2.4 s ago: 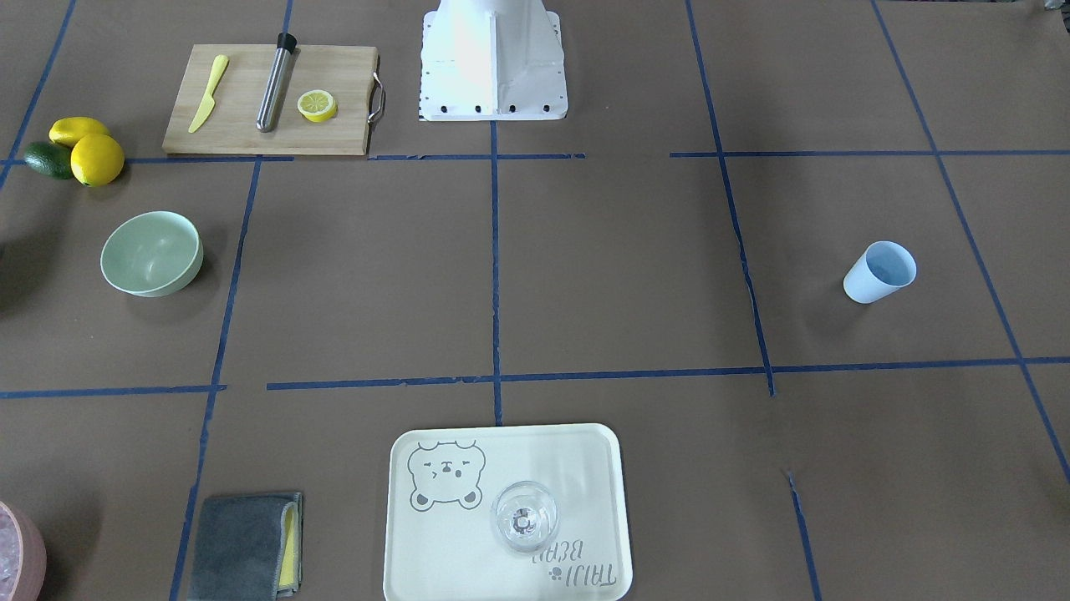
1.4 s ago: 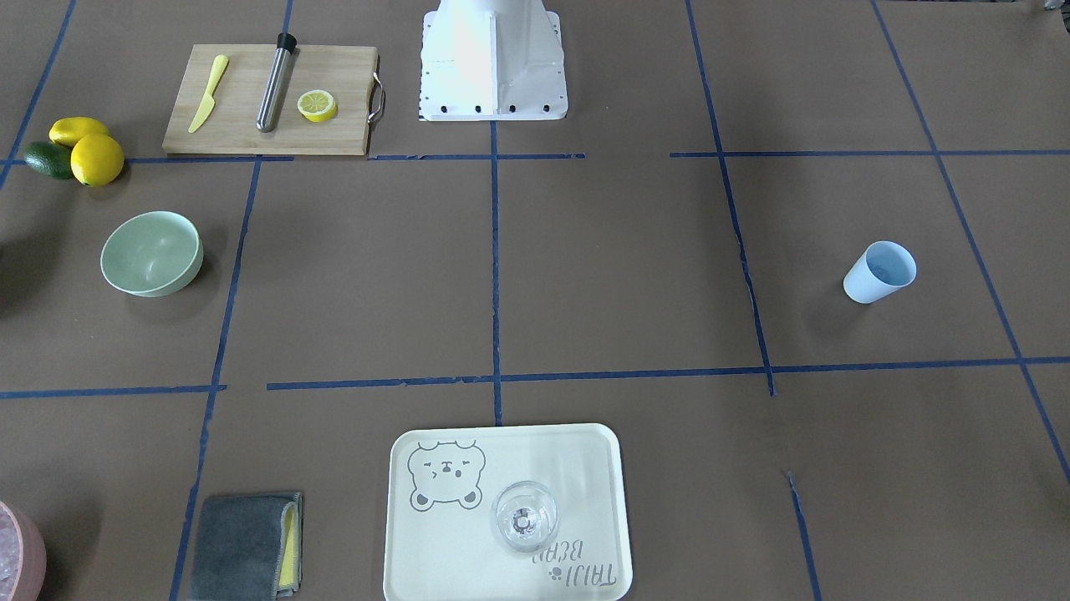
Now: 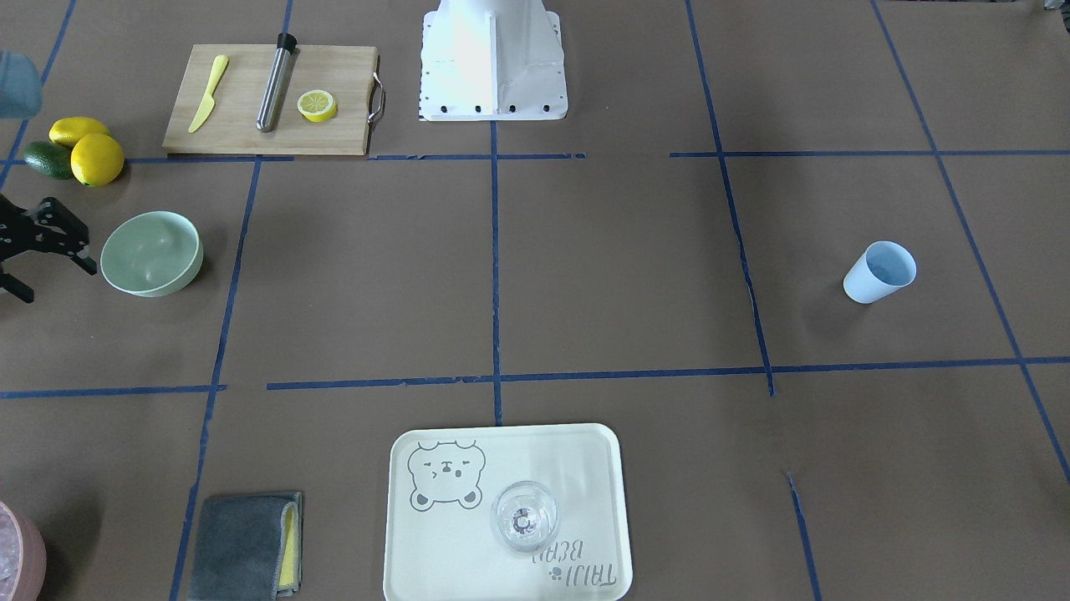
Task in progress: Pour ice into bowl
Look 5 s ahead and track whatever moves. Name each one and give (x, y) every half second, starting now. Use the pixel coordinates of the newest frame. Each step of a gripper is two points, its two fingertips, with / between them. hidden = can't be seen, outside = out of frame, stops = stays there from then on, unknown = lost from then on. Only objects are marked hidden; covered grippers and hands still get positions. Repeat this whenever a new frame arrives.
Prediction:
green bowl: (152, 254) (152, 254) (159, 254) (185, 257) (323, 253) (484, 248) (559, 252) (616, 258) (627, 259) stops
robot's right gripper: (90, 265)/(25, 293) (132, 266)/(72, 293) (126, 269)/(100, 281) (135, 276)/(133, 277) (268, 286)/(266, 288) (440, 265)/(438, 266) (566, 270)/(564, 271) (589, 269)/(585, 269) (565, 295)/(521, 302) (307, 316)/(228, 339) outside

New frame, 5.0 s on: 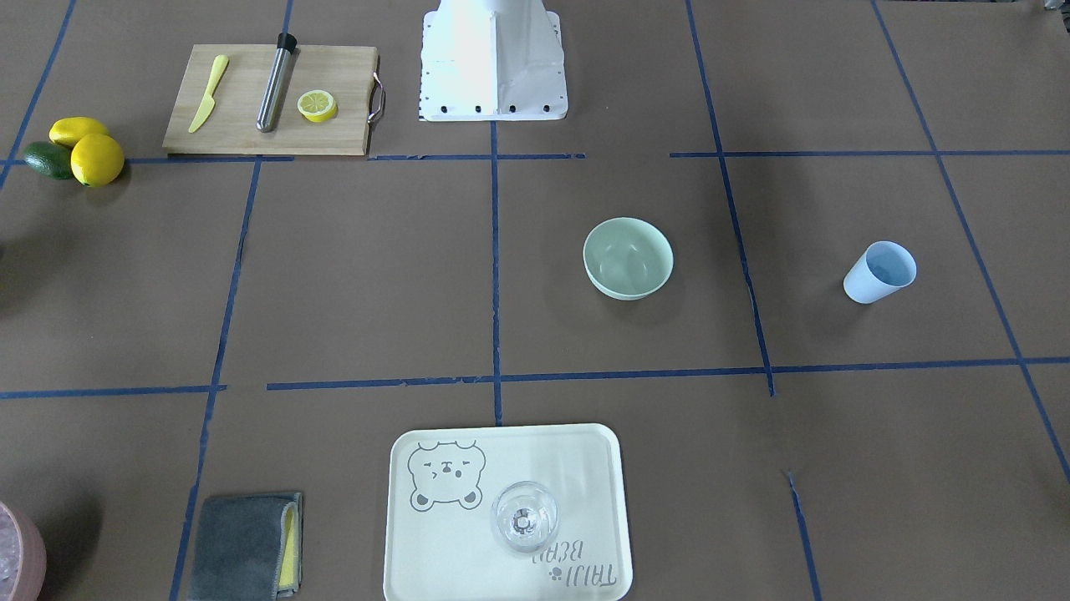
robot's left gripper: outside outside outside/(1026, 187) (1032, 227)/(964, 212) (964, 232)/(903, 225) (931, 232)/(873, 231) (905, 244)/(849, 245) (894, 261)/(839, 263) (921, 272)/(865, 276) (915, 285)/(860, 290) (909, 295)/(855, 301)

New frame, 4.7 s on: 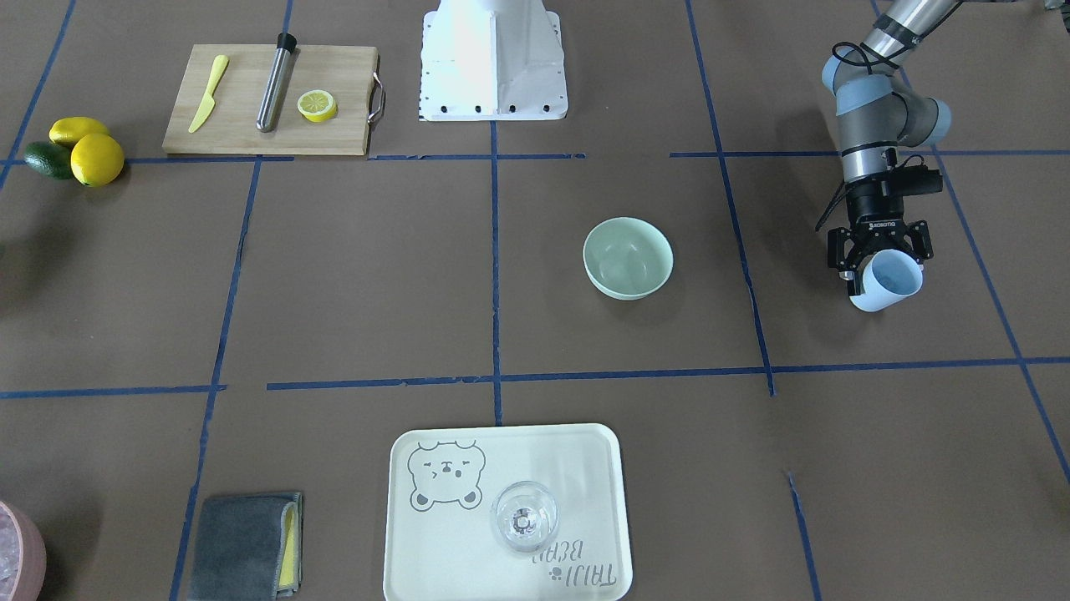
light blue cup: (886, 280) (879, 280) (872, 280) (851, 280) (825, 280) (799, 280) (745, 271) (715, 262) (706, 256) (698, 249) (693, 242)
ice cubes: hidden hidden (866, 289) (849, 288) (824, 287) (799, 286) hidden hidden hidden hidden hidden
robot's left gripper: (912, 291)/(857, 297) (907, 298)/(855, 304) (884, 303)/(844, 304) (881, 304)/(831, 301) (850, 302)/(799, 297) (812, 309)/(765, 306) (758, 297)/(721, 297) (735, 287)/(711, 291) (717, 281)/(708, 287) (704, 268)/(704, 277) (695, 259)/(700, 269)

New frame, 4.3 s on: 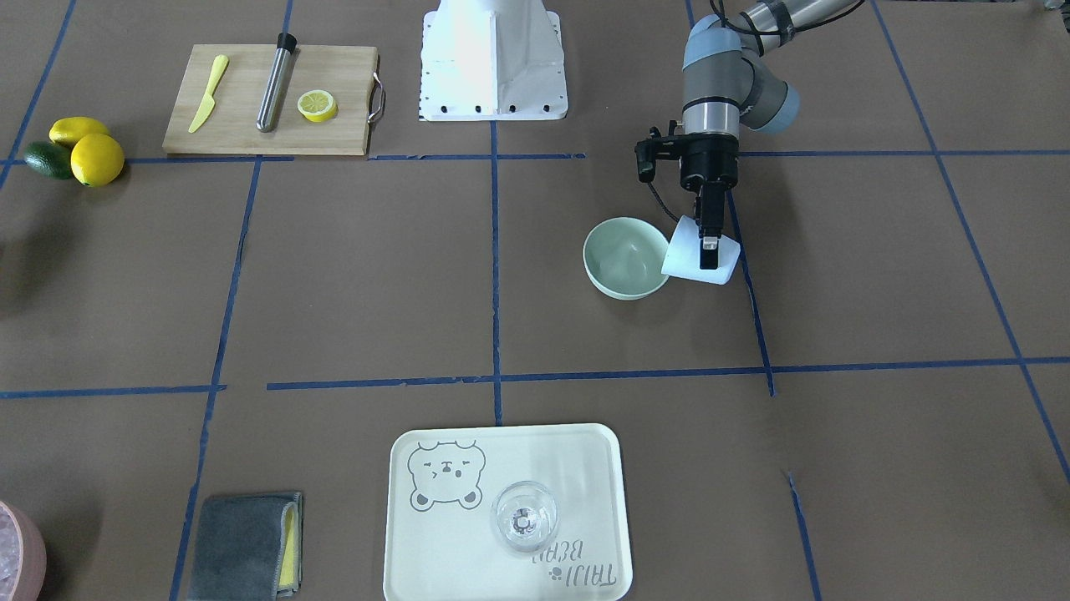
light blue cup: (701, 252) (695, 245) (689, 238) (685, 231) (681, 224) (678, 217) (668, 188) (658, 159) (673, 162) (711, 174) (756, 189)
robot's left gripper: (709, 274)/(706, 282) (698, 262)/(702, 272) (691, 256)/(698, 267) (684, 250)/(694, 261) (680, 247)/(692, 259) (686, 224)/(681, 242) (687, 199)/(653, 211) (673, 192)/(628, 184) (684, 197)/(640, 183) (739, 211)/(696, 199) (758, 223)/(719, 204)

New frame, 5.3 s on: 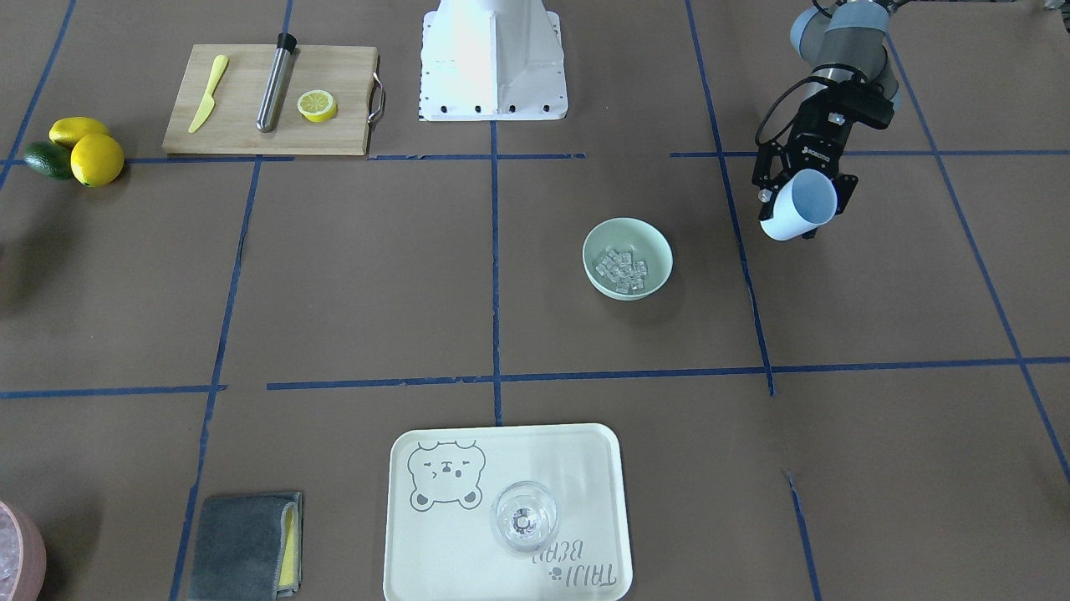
light blue cup: (799, 204) (863, 243) (883, 254) (894, 259) (894, 262) (883, 262) (874, 262) stops
robot's left gripper: (805, 240)/(765, 224) (877, 272)/(835, 270) (907, 282)/(866, 284) (912, 284)/(871, 287) (893, 285)/(854, 286) (888, 284)/(849, 286) (896, 277)/(843, 279) (896, 265)/(839, 262) (938, 273)/(872, 267) (1048, 281)/(965, 272) outside

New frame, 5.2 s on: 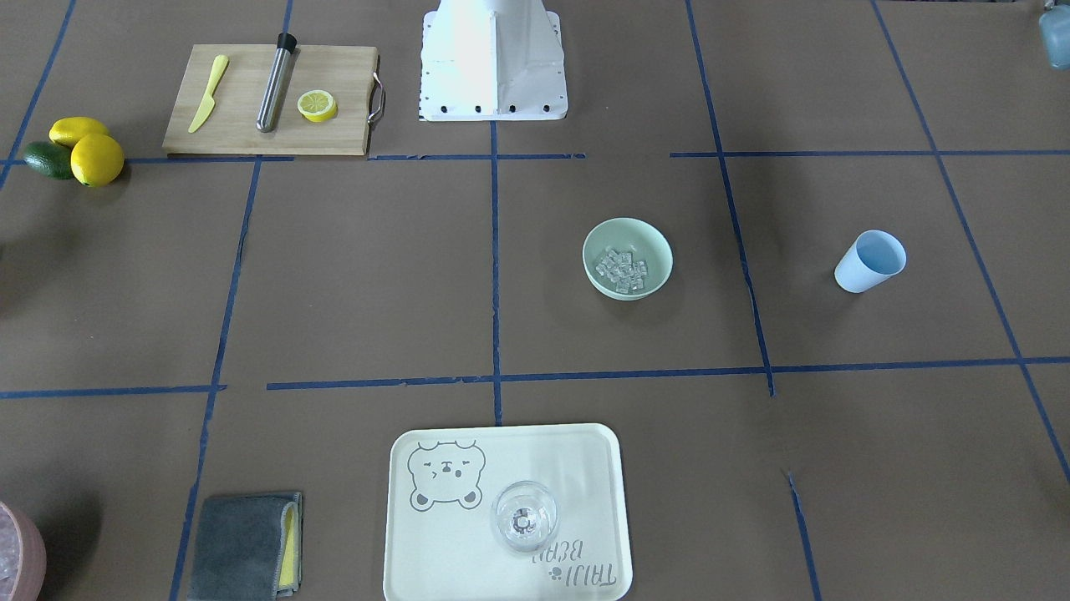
green bowl: (627, 259) (627, 259) (627, 259) (627, 259) (627, 259) (627, 259) (632, 256) (641, 252) (650, 247) (545, 264) (379, 293)
ice cubes: (620, 270) (620, 270) (620, 270) (620, 270) (620, 270) (620, 270) (625, 267) (635, 261) (644, 254) (545, 272) (388, 301)
robot's right gripper: outside (131, 214)/(63, 262) (341, 186)/(277, 233) (502, 181)/(439, 211) (604, 204)/(543, 222) (615, 252)/(559, 264) (603, 263)/(568, 270) (594, 261)/(591, 262) (611, 257)/(608, 258) (521, 292)/(518, 293) (310, 322)/(307, 323)

